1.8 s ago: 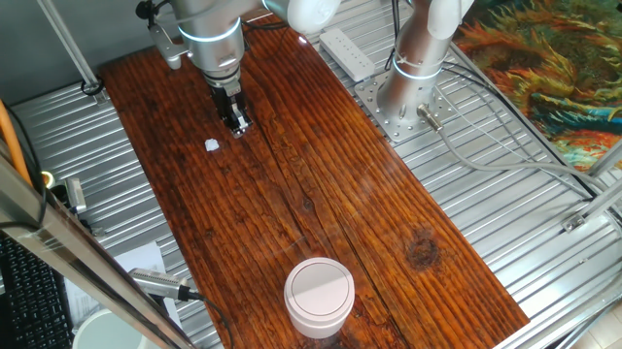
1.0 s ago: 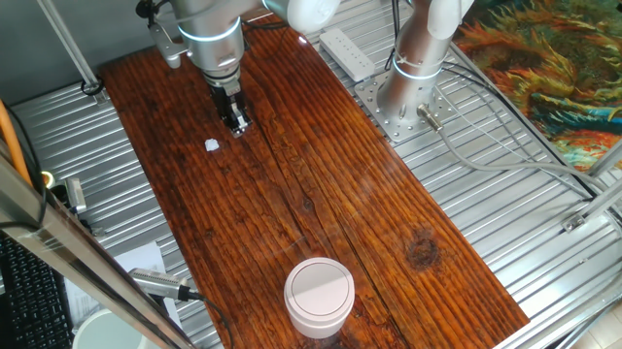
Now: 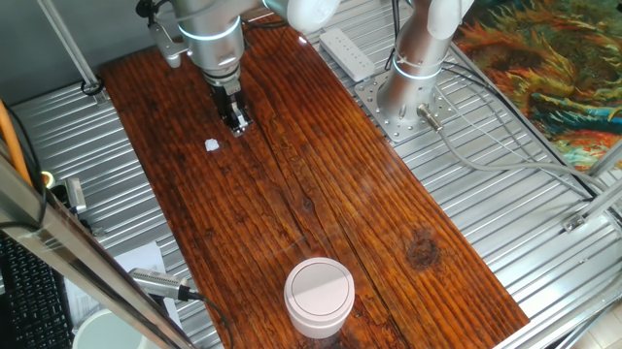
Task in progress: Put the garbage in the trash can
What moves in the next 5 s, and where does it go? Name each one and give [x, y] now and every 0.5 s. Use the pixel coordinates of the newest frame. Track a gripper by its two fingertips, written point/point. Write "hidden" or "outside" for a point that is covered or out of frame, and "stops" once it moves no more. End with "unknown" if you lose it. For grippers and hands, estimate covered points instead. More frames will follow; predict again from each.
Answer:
gripper: [236, 133]/[236, 133] [236, 133]/[236, 133] [236, 133]/[236, 133] [236, 133]/[236, 133] [236, 133]/[236, 133] [236, 133]/[236, 133] [236, 133]/[236, 133] [235, 134]/[235, 134] [233, 136]/[233, 136] [228, 138]/[228, 138] [224, 141]/[224, 141]

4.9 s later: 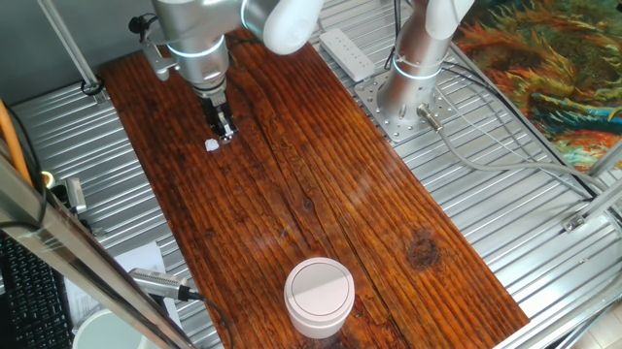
gripper: [225, 141]/[225, 141] [222, 147]/[222, 147] [220, 148]/[220, 148] [218, 149]/[218, 149] [219, 149]/[218, 148] [216, 152]/[208, 142] [213, 151]/[200, 137] [212, 155]/[200, 141] [215, 154]/[202, 140] [214, 153]/[205, 143] [215, 150]/[209, 143]

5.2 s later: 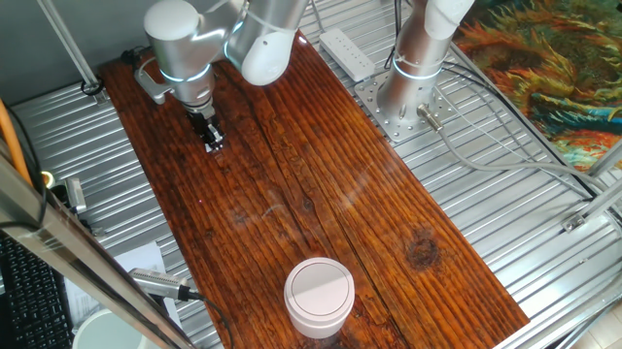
white crumpled paper ball: [212, 145] [212, 145] [212, 145] [211, 145] [209, 143] [207, 143] [208, 147] [214, 157] [215, 159] [219, 163] [224, 168]
gripper: [214, 150]/[209, 144] [214, 150]/[209, 144] [214, 150]/[209, 144] [214, 150]/[209, 144] [212, 149]/[207, 144] [209, 145]/[204, 140] [209, 151]/[205, 146] [216, 162]/[211, 157] [219, 163]/[214, 157] [220, 162]/[215, 157] [227, 170]/[222, 166]

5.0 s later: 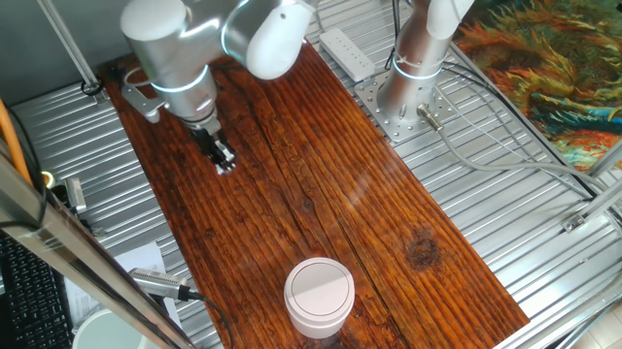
white crumpled paper ball: [224, 168] [237, 180] [249, 195] [251, 198] [257, 206] [265, 218] [274, 232] [282, 245] [288, 253] [293, 258] [295, 261]
gripper: [227, 170]/[222, 166] [241, 183]/[236, 178] [253, 199]/[249, 194] [254, 200]/[250, 194] [257, 204]/[252, 199] [271, 223]/[266, 218] [280, 239]/[276, 233] [287, 250]/[283, 243] [287, 250]/[282, 243] [296, 256]/[291, 250] [303, 266]/[299, 260]

